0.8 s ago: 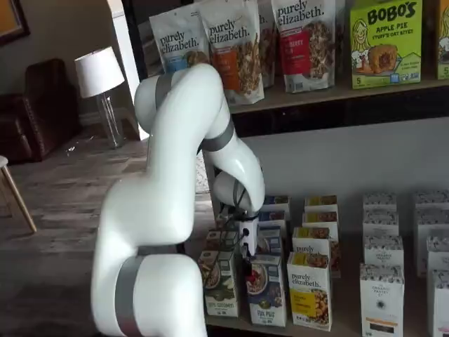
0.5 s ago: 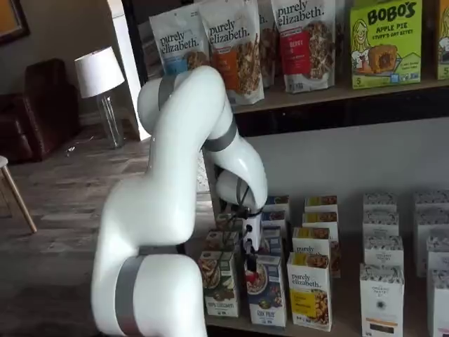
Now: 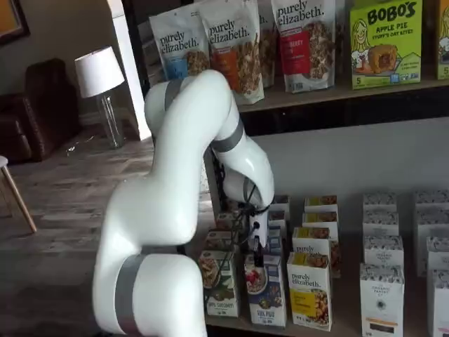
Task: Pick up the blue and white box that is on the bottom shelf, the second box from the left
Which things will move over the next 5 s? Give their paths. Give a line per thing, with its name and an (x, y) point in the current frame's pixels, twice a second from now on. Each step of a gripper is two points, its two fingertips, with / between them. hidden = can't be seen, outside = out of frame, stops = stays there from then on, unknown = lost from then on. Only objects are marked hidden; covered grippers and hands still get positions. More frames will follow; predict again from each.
blue and white Flax Plus box: (266, 290) (266, 290) (266, 290) (266, 290) (266, 290) (266, 290) (266, 290) (266, 291) (266, 292) (262, 297) (255, 305)
gripper: (259, 263)/(263, 241) (261, 264)/(265, 242) (263, 267)/(266, 246) (262, 272)/(266, 252) (261, 275)/(265, 255) (261, 276)/(264, 260) (260, 276)/(263, 262) (261, 276)/(263, 265) (262, 275)/(264, 265) (257, 280)/(259, 270) (251, 290)/(253, 278)

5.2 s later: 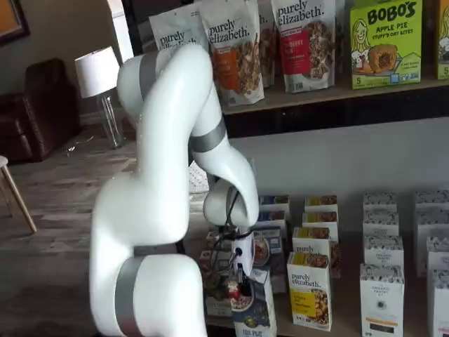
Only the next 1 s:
blue and white Flax Plus box: (252, 308) (237, 292) (222, 266)
gripper: (248, 291)/(250, 279) (233, 276)/(237, 264) (216, 249)/(220, 237)

